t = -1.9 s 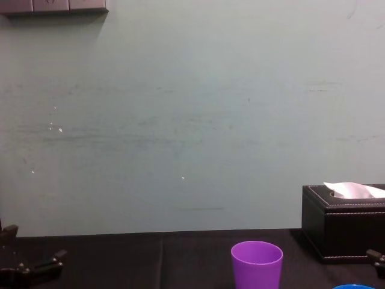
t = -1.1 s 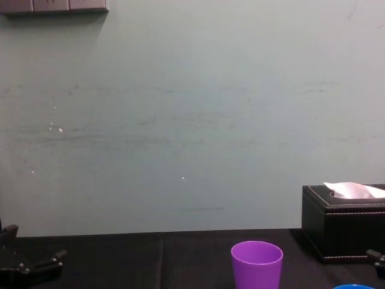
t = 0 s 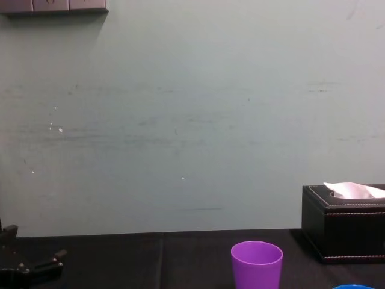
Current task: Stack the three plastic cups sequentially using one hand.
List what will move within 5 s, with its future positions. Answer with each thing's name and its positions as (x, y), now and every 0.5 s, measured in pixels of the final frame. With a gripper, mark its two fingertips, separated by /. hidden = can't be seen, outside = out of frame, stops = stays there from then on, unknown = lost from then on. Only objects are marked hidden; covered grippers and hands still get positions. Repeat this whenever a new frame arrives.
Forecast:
blue plastic cup: (353, 288) (353, 288) (353, 288) (353, 288) (353, 288) (353, 288) (353, 288) (352, 288) (336, 266) (316, 238) (297, 210)

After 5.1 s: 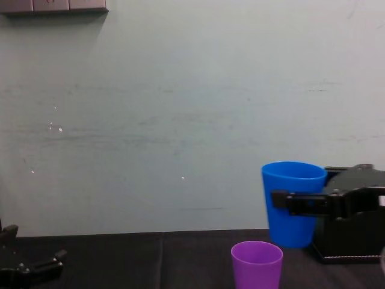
blue plastic cup: (293, 204) (258, 205) (256, 216) (256, 229) (257, 233) (257, 240) (257, 270) stops
right gripper: (274, 199)/(303, 176) (239, 202)/(265, 179) (238, 212)/(263, 189) (238, 226)/(263, 202) (239, 231)/(266, 207) (238, 230)/(267, 206) (238, 233)/(271, 205) (245, 234)/(278, 205) (265, 251)/(296, 230) (295, 278)/(321, 271) outside

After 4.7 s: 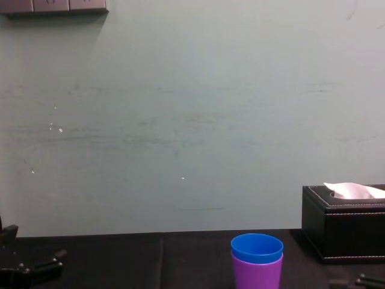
lime green plastic cup: hidden hidden hidden hidden hidden hidden hidden hidden hidden (259, 234) (267, 210)
right gripper: (307, 288)/(331, 287) outside outside outside outside outside outside outside outside (242, 231)/(270, 202) (251, 206)/(277, 184)

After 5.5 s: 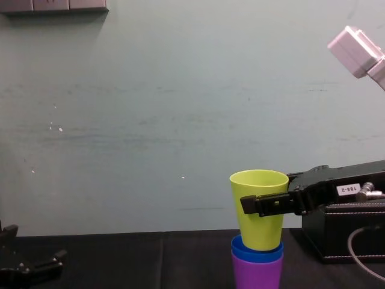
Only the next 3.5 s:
lime green plastic cup: (260, 209) (258, 217) (256, 221) (257, 237) (257, 262) stops
right gripper: (244, 205)/(269, 184) (241, 212)/(266, 192) (240, 217)/(265, 196) (239, 217)/(265, 196) (238, 218)/(266, 196) (239, 216)/(267, 194) (279, 188)/(310, 170) (320, 192)/(353, 177)

